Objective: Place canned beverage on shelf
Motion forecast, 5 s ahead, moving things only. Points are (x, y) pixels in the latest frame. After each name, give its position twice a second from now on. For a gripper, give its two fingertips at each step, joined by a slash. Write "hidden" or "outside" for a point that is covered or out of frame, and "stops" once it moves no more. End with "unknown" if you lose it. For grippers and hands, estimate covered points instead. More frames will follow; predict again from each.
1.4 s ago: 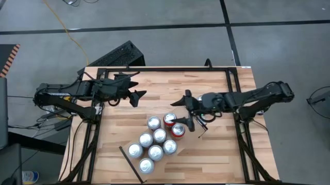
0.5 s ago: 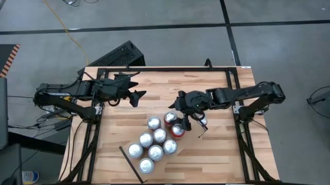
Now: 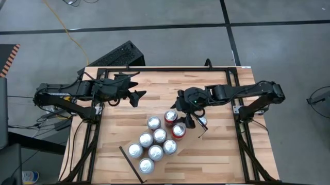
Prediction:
robot's right gripper: (173, 121)/(171, 109) (175, 119)/(171, 107) (182, 115)/(179, 103) (178, 111)/(176, 99) (173, 110)/(171, 98) (168, 111)/(165, 100) (175, 108)/(174, 96) (186, 127)/(183, 114) (181, 129)/(179, 118) (181, 127)/(180, 115) (202, 111)/(205, 100)

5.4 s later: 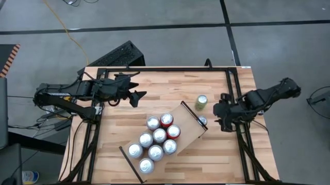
red soda can: (201, 123) (201, 123) (201, 123) (201, 123) (201, 123) (201, 123) (201, 122) (204, 115) (205, 99) (202, 107) (196, 128)
green soda can: (201, 103) (201, 103) (201, 103) (201, 103) (201, 103) (201, 103) (201, 103) (201, 103) (200, 98) (200, 94) (200, 94)
robot's left gripper: (140, 84)/(147, 91) (140, 81)/(147, 88) stops
robot's right gripper: (214, 120)/(215, 109) (208, 122)/(206, 111) (206, 123)/(203, 113) (204, 124)/(202, 115) (204, 125)/(201, 115) (203, 127)/(200, 116) (201, 123)/(199, 114) (204, 120)/(203, 112) (209, 102)/(210, 93) (205, 106)/(203, 96) (203, 133)/(198, 123)

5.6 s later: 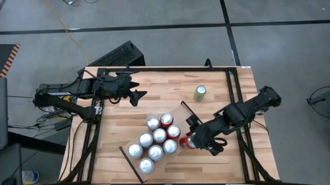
robot's right gripper: (195, 145)/(189, 136) (196, 146)/(187, 140) (198, 145)/(188, 142) (198, 144)/(188, 141) (199, 139)/(189, 137) (200, 139)/(188, 136) (198, 139)/(184, 133) (198, 138)/(188, 125) (202, 136)/(206, 123) (198, 123)/(201, 113) (193, 128)/(194, 117)

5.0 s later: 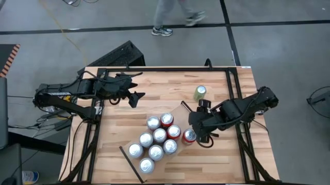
red soda can: (189, 137) (188, 138) (188, 139) (188, 139) (186, 141) (186, 141) (185, 141) (184, 140) stops
robot's right gripper: (193, 128)/(194, 117) (187, 129)/(188, 117) (203, 131)/(206, 120) (197, 130)/(201, 119) (189, 130)/(192, 119) (197, 135)/(201, 125) (194, 144)/(197, 133) (191, 141)/(193, 130) (190, 139)/(193, 129) (202, 118)/(206, 107) (207, 90)/(209, 80)

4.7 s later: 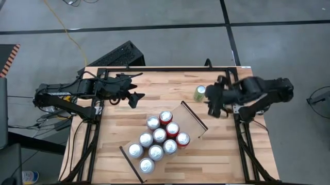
robot's left gripper: (139, 86)/(146, 94) (139, 86)/(146, 94) (140, 85)/(147, 92) (140, 84)/(147, 91) (140, 83)/(147, 90) (139, 79)/(146, 84) (139, 79)/(146, 84) (138, 79)/(146, 84) stops
robot's right gripper: (205, 103)/(208, 93) (206, 88)/(208, 79) (201, 80)/(203, 71) (199, 73)/(201, 65) (194, 86)/(193, 78) (177, 99)/(176, 90) (172, 115)/(169, 106) (173, 112)/(171, 103) (197, 97)/(199, 88) (204, 89)/(205, 80) (202, 92)/(201, 84)

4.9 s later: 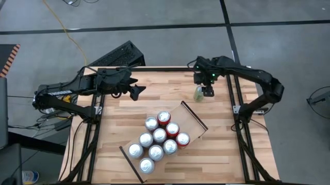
green soda can: (200, 94) (200, 94) (200, 94) (200, 94) (200, 94) (200, 92) (200, 88) (198, 88) (199, 107) (196, 115) (194, 122)
robot's right gripper: (202, 92)/(201, 83) (201, 93)/(200, 85) (204, 98)/(203, 88) (201, 97)/(201, 87) (198, 96)/(199, 86) (198, 95)/(199, 88) (202, 90)/(202, 82) (199, 89)/(199, 79) (201, 108)/(200, 98) (199, 117)/(197, 107) (196, 126)/(195, 115)

